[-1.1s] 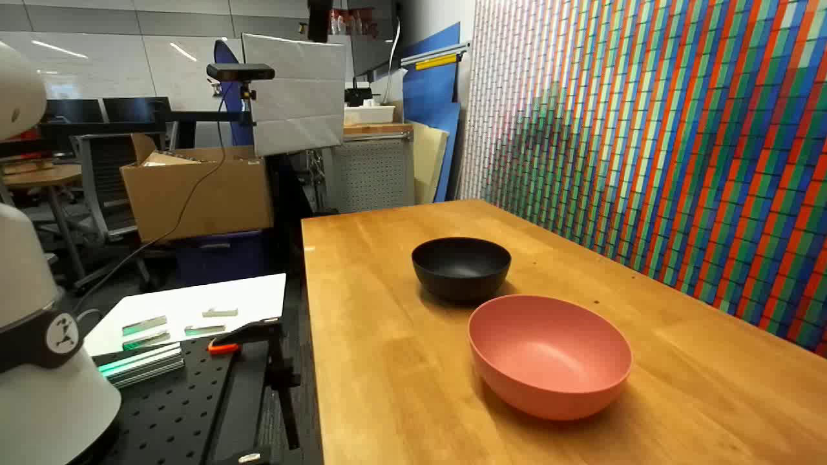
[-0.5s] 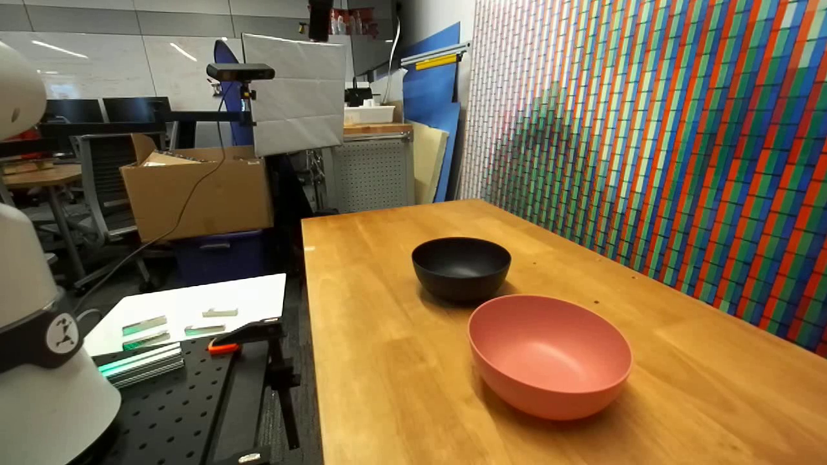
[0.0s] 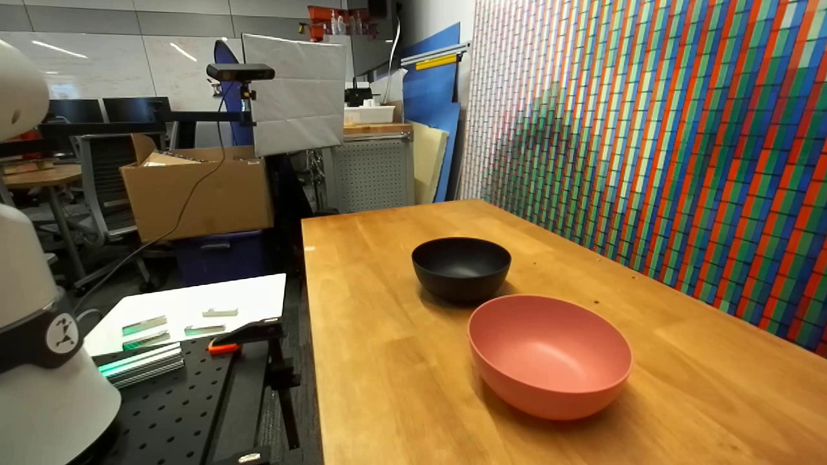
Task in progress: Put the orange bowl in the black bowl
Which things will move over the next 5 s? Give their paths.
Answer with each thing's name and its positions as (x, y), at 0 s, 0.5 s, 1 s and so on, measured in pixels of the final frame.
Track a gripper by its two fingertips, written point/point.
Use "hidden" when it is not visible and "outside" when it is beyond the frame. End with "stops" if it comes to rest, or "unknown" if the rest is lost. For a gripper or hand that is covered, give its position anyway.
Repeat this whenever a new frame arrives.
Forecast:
orange bowl: (550, 357) (550, 357) (550, 357) (550, 357) (550, 357) (553, 361) (564, 364) (570, 294) (555, 213) (505, 203) (468, 203)
gripper: outside/(382, 15) (536, 15)/(507, 56) (554, 184)/(535, 187) (526, 269)/(512, 262) (517, 312)/(503, 304) (520, 331)/(511, 326) (535, 325)/(535, 325) (550, 286)/(549, 286) (533, 160)/(532, 159) (472, 166)/(471, 165) (448, 188)/(447, 188)

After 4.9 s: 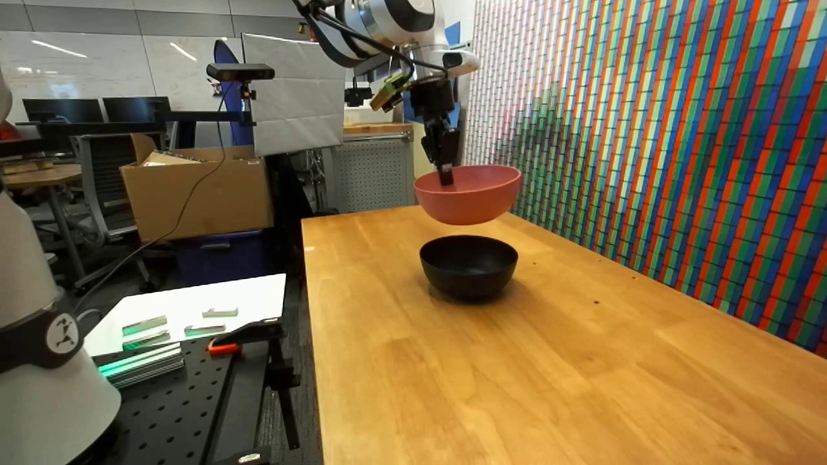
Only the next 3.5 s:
orange bowl: (468, 195) (469, 227) (471, 249) stops
gripper: (449, 183)/(448, 183) (449, 194)/(448, 194) (460, 192)/(449, 192) (468, 197)/(448, 200) (489, 170)/(465, 183) (485, 80)/(461, 104) (461, 35)/(438, 65) (458, 30)/(436, 59)

